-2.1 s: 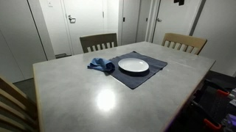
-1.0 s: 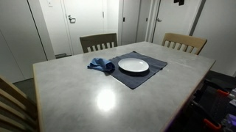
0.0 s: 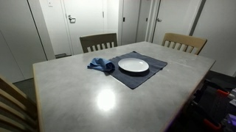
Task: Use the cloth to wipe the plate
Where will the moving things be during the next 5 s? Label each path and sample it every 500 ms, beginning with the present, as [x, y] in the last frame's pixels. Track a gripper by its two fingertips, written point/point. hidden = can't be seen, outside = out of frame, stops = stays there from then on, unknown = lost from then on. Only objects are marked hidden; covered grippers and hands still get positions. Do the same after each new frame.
gripper: outside [145, 1]/[144, 2] [137, 3]/[135, 5] [116, 8]/[113, 11] [107, 13]/[105, 17] [106, 17]/[102, 20] [106, 25]/[99, 26] [105, 30]/[97, 32] [106, 40]/[97, 42] [106, 45]/[97, 48] [108, 51]/[99, 54]

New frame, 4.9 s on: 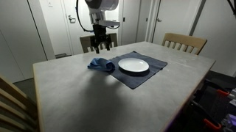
blue cloth: [101, 65] [101, 65] [101, 65] [101, 65] [101, 65] [101, 65] [102, 65] [102, 65] [102, 64] [104, 63] [108, 62]
gripper: [108, 51]/[99, 54] [108, 52]/[99, 55] [107, 58]/[97, 62] [109, 60]/[99, 64] [109, 62]/[100, 66] [109, 63]/[101, 67] [107, 64]/[103, 66] [105, 65]/[104, 66] [104, 64]/[103, 64] [106, 63]/[105, 64] [110, 60]/[109, 61]

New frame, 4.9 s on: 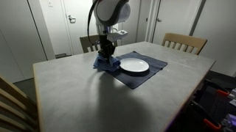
blue cloth: [107, 63] [114, 60] [131, 60] [130, 60] [129, 61] [128, 61] [128, 64] [132, 66] [133, 64] [134, 62] [133, 61]
gripper: [109, 62]/[108, 63] [116, 58]/[115, 59] [132, 58]/[131, 59] [140, 63]/[139, 63] [135, 60]/[135, 61] [130, 63]/[129, 63] [130, 66]/[129, 67] [134, 68]/[134, 68] [139, 66]/[138, 66] [138, 63]/[137, 63] [134, 62]/[133, 63]

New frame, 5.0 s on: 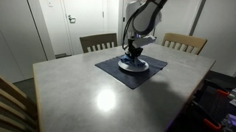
blue cloth: [133, 61] [130, 63] [131, 64] [136, 64] [140, 63] [135, 62] [129, 63] [132, 64] [136, 64] [140, 63] [138, 63]
gripper: [134, 62]/[133, 63] [127, 65]/[127, 65] [133, 67]/[132, 68] [139, 66]/[138, 67] [143, 65]/[142, 65] [138, 63]/[137, 64] [131, 64]/[130, 64] [132, 66]/[132, 67] [137, 67]/[136, 68] [144, 66]/[143, 66] [141, 63]/[140, 64]

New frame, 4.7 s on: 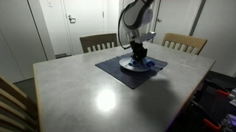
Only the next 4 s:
blue cloth: [141, 63] [136, 63] [131, 62] [126, 62] [121, 63] [113, 61] [103, 60] [102, 65] [102, 65]
gripper: [144, 65]/[143, 66] [138, 62]/[137, 63] [133, 63]/[132, 63] [129, 64]/[128, 65] [123, 65]/[123, 66] [115, 60]/[114, 61] [106, 59]/[104, 60] [105, 66]/[104, 67] [108, 63]/[103, 67]

